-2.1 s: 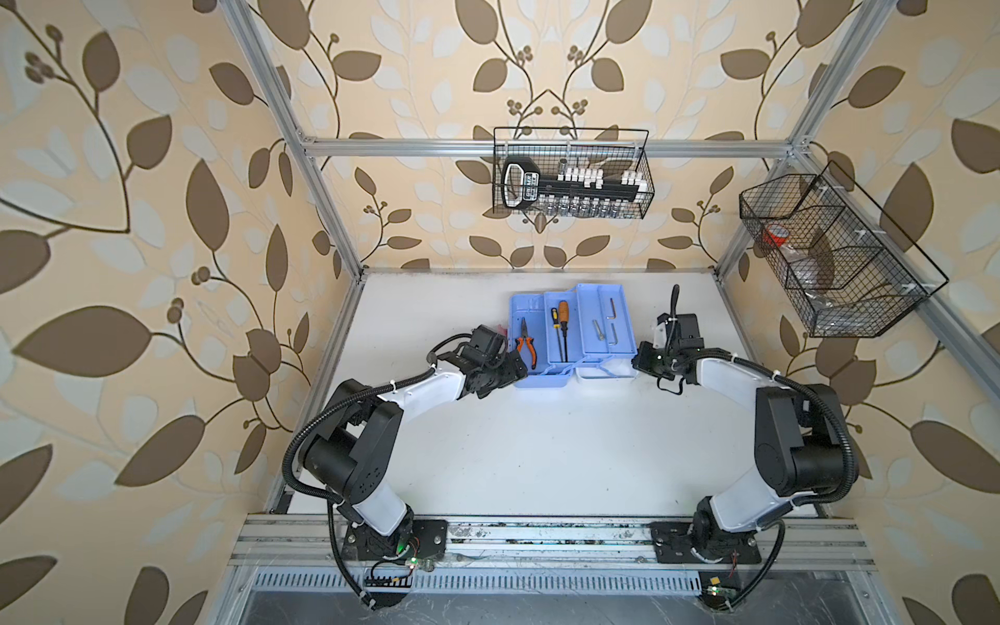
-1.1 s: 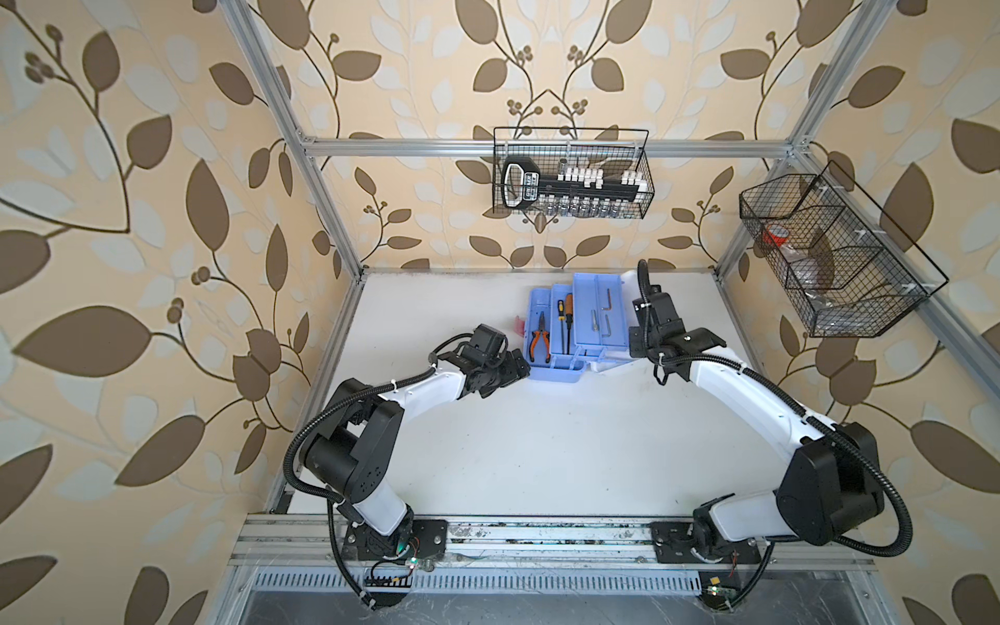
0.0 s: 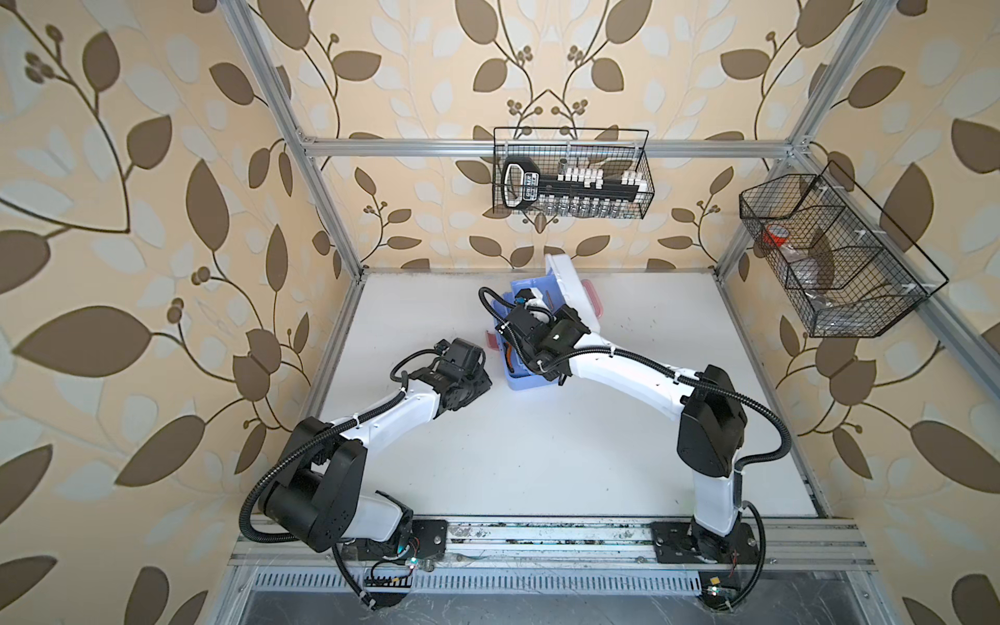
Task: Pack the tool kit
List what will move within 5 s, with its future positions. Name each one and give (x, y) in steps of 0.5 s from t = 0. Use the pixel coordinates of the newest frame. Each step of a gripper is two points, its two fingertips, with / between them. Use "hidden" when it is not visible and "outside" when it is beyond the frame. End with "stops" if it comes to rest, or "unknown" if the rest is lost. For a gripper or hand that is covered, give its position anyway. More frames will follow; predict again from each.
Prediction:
blue toolbox with white lid and pink handle: (544, 328) (533, 333) (527, 337) (525, 342) (523, 345) (523, 345) (530, 348) (537, 350) stops
left gripper: (491, 386)/(488, 373) (495, 386)/(492, 375) (498, 387)/(495, 374) (493, 385)/(489, 373) (477, 369)/(472, 359) (488, 350)/(483, 341) (496, 349)/(491, 340) (502, 348)/(498, 338) (497, 345)/(497, 334) (470, 372)/(473, 364) (487, 367)/(489, 347)
right gripper: (514, 347)/(512, 333) (495, 360)/(495, 344) (477, 372)/(477, 356) (493, 371)/(493, 356) (550, 352)/(547, 336) (575, 348)/(575, 334) (572, 366)/(572, 352) (576, 378)/(576, 363) (603, 367)/(605, 350) (569, 377)/(569, 361) (575, 377)/(575, 359)

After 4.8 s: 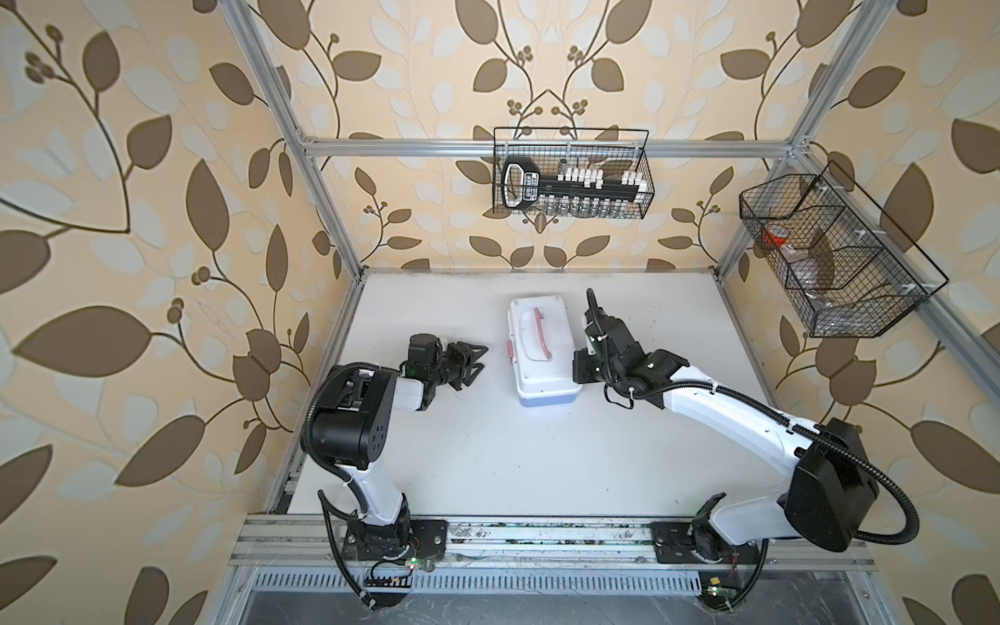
left gripper: (483, 367)/(488, 348) (494, 367)/(492, 344) (514, 370)/(514, 347) (514, 366)/(515, 344) (514, 363)/(516, 341) (514, 362)/(516, 339) (513, 358)/(514, 336) (510, 355)/(510, 331) (508, 359)/(508, 331) (513, 361)/(517, 329) (513, 361)/(518, 326)

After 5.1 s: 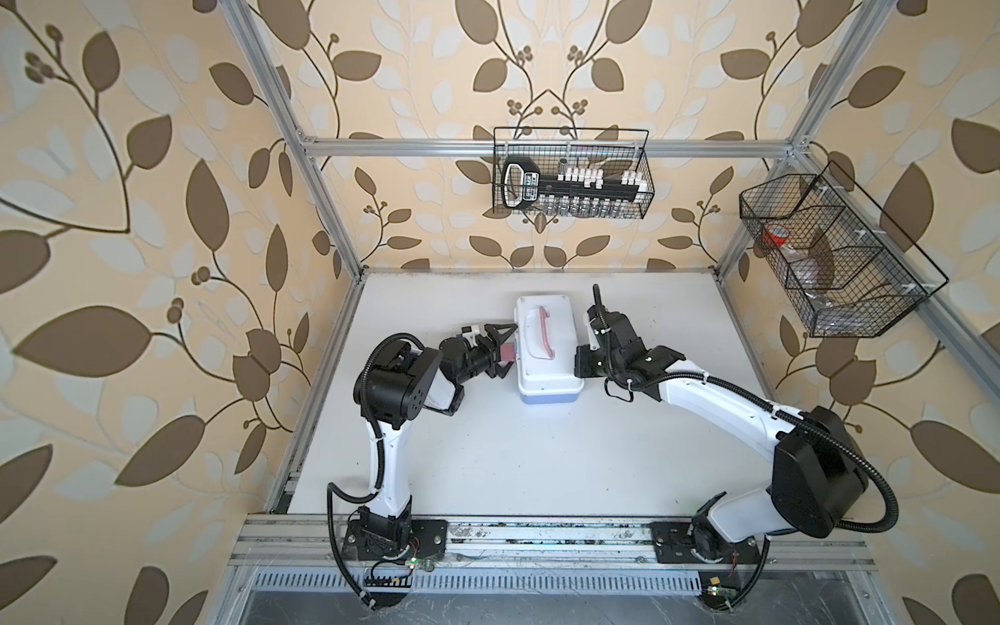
left gripper: (512, 361)/(517, 325) (512, 359)/(516, 324) (512, 348)/(513, 318) (512, 347)/(512, 323) (512, 347)/(512, 327) (512, 347)/(513, 330) (512, 347)/(514, 332) (512, 348)/(514, 337) (512, 352)/(512, 342) (515, 359)/(515, 352) (519, 365)/(519, 359)

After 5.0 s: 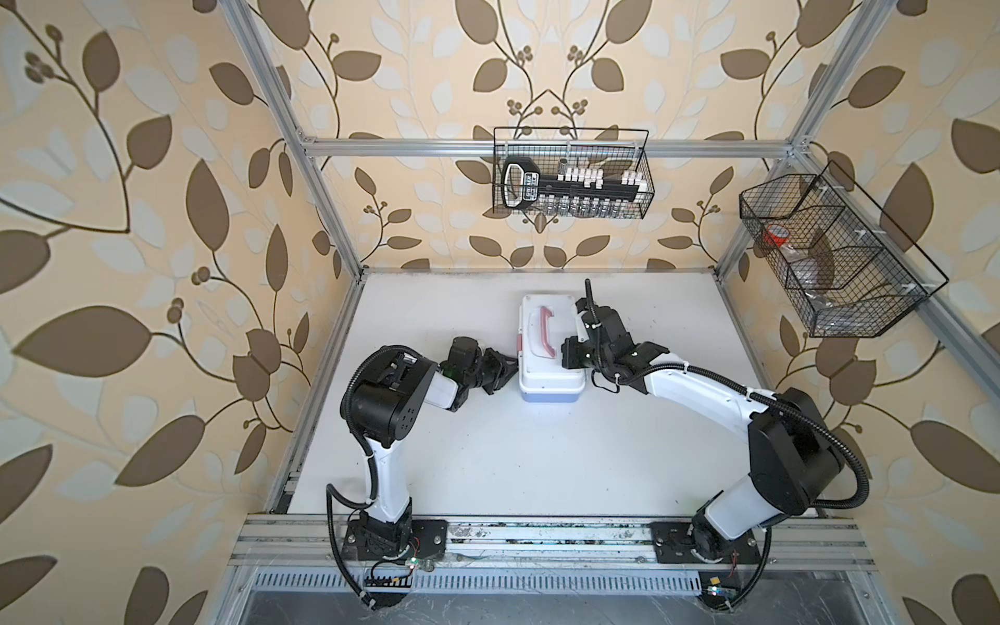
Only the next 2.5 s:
left gripper: (519, 366)/(519, 359) (516, 341)/(519, 332) (480, 349)/(479, 324) (459, 371)/(444, 347) (435, 366)/(382, 377) (428, 366)/(373, 378)
right gripper: (564, 362)/(566, 345) (586, 375)/(589, 359) (627, 354)/(651, 349) (654, 349)/(699, 351) (670, 377)/(726, 386) (662, 362)/(720, 380)

